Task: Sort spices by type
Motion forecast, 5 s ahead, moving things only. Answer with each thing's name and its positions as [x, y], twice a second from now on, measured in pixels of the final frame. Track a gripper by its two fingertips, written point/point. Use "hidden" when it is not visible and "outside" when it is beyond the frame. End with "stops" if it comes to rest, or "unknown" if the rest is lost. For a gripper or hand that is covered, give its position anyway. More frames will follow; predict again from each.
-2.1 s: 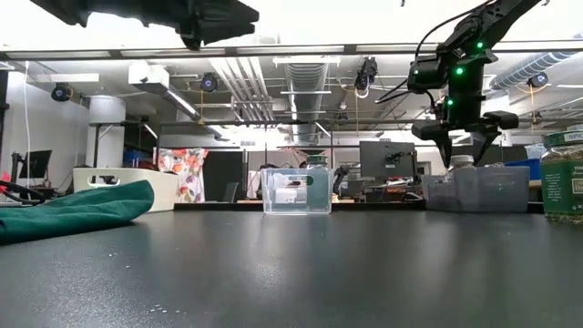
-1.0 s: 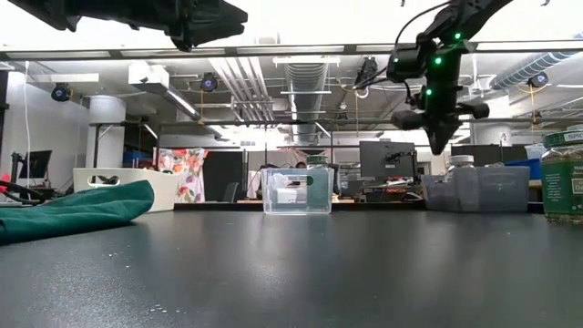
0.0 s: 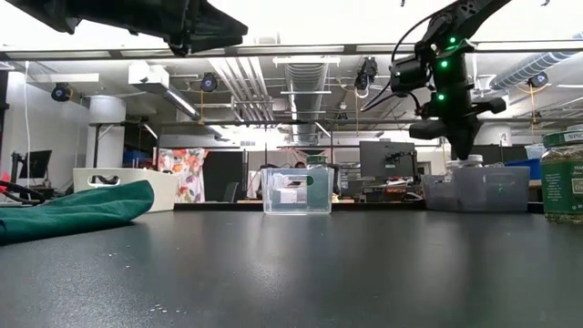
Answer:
left gripper: [248, 29]/[242, 40] [247, 30]/[242, 41] [247, 31]/[242, 41] [246, 35]/[242, 45] [246, 39]/[241, 50] [246, 40]/[241, 50] [246, 41]/[241, 51] [245, 44]/[240, 54] [245, 46]/[240, 56] stops
right gripper: [461, 160]/[465, 160] [469, 158]/[472, 157] [477, 155]/[480, 154] [475, 148]/[478, 147] [459, 131]/[463, 130] [463, 108]/[468, 107] [535, 92]/[545, 91] [551, 115]/[579, 112] [544, 129]/[579, 126] [536, 143]/[580, 140] [532, 156]/[581, 152]

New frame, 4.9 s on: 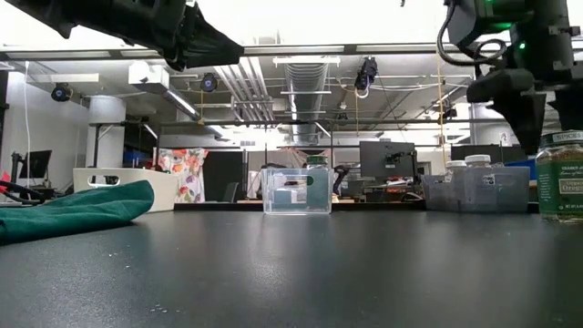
oregano jar with green label: [564, 178] [562, 177] [410, 127] [354, 122] [304, 120] [292, 116] [293, 104] [271, 68] [271, 56] [271, 50] [292, 78]
left gripper: [244, 50]/[239, 60] [243, 52]/[239, 62] [251, 60]/[246, 70] [265, 92]/[258, 96] [280, 125]/[271, 125] [286, 140]/[274, 130] [289, 133]/[276, 129] [272, 94]/[261, 97] [274, 80]/[264, 87] [275, 73]/[266, 82] [271, 76]/[265, 81]
right gripper: [530, 155]/[580, 151] [540, 159]/[581, 154] [403, 101]/[438, 99] [349, 96]/[382, 97] [301, 95]/[332, 99] [288, 92]/[319, 97] [291, 74]/[319, 77] [304, 23]/[307, 40] [284, 22]/[297, 36] [272, 23]/[291, 34] [291, 57]/[309, 59]

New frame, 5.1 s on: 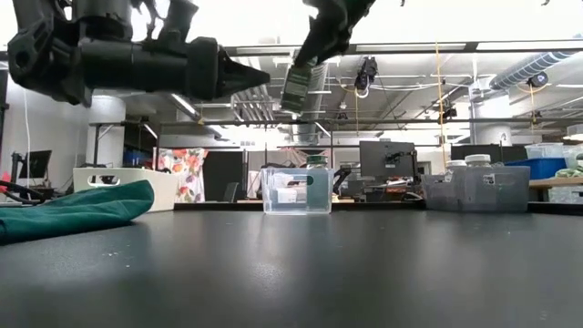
oregano jar with green label: [298, 85] [288, 134] [287, 160] [287, 181] [288, 184] stops
left gripper: [270, 77]/[264, 80] [239, 60]/[235, 62] [222, 76]/[219, 77] [210, 89]/[206, 89] [211, 90]/[208, 90] [211, 90]/[208, 90] [211, 90]/[208, 90] [214, 88]/[211, 89] [218, 85]/[215, 86] [222, 83]/[219, 84] [230, 82]/[226, 84]
right gripper: [296, 65]/[313, 66] [283, 120]/[294, 118] [283, 142]/[293, 139] [282, 159]/[291, 157] [282, 164]/[291, 161] [283, 166]/[292, 164] [286, 170]/[296, 166] [291, 163]/[302, 161] [298, 153]/[308, 154] [305, 144]/[315, 147] [332, 140]/[339, 139]

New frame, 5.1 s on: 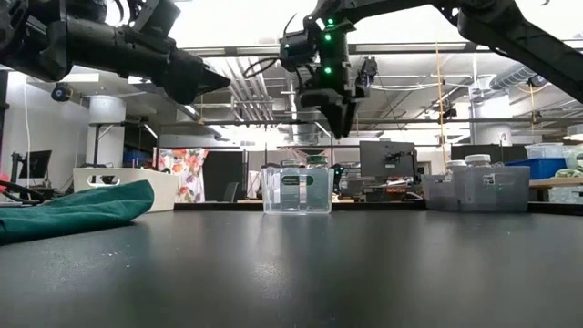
green-lidded spice jar: [317, 183] [317, 183] [317, 183] [312, 183] [309, 183] [303, 183] [303, 183] [302, 183] [301, 183] [298, 183] [295, 183]
right gripper: [338, 139]/[345, 138] [332, 151]/[335, 151] [328, 156]/[331, 156] [318, 155]/[320, 155] [309, 155]/[312, 155] [306, 157]/[308, 157] [311, 157]/[314, 157] [314, 157]/[317, 157] [306, 156]/[309, 156] stops

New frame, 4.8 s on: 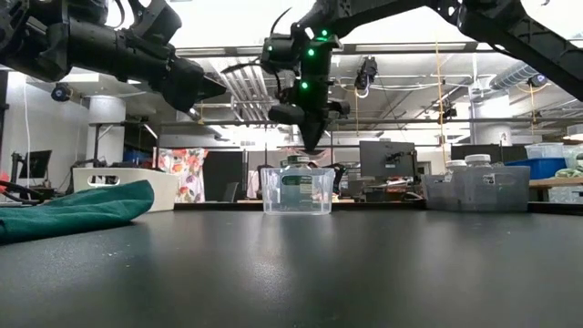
right gripper: [308, 152]/[311, 152] [305, 156]/[308, 156] [301, 157]/[304, 158] [292, 149]/[297, 150] [282, 149]/[295, 149] [276, 159]/[301, 159] [278, 162]/[302, 161] [282, 164]/[305, 162] [281, 164]/[301, 161] [281, 164]/[297, 161] [283, 165]/[294, 161]

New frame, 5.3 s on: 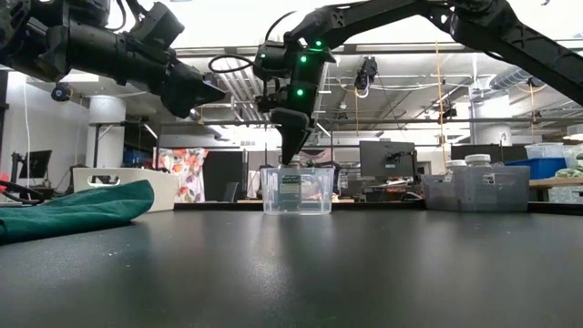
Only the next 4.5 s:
left gripper: [226, 94]/[223, 96] [226, 94]/[223, 96] [232, 89]/[229, 91] [239, 84]/[235, 87] [246, 65]/[242, 67] [250, 47]/[247, 50] [250, 46]/[247, 49] [250, 46]/[247, 49] [250, 36]/[248, 42] [250, 19]/[251, 30]
right gripper: [285, 165]/[291, 161] [286, 165]/[291, 161] [313, 118]/[323, 122] [340, 71]/[355, 82] outside outside outside outside outside [426, 112]/[435, 111]

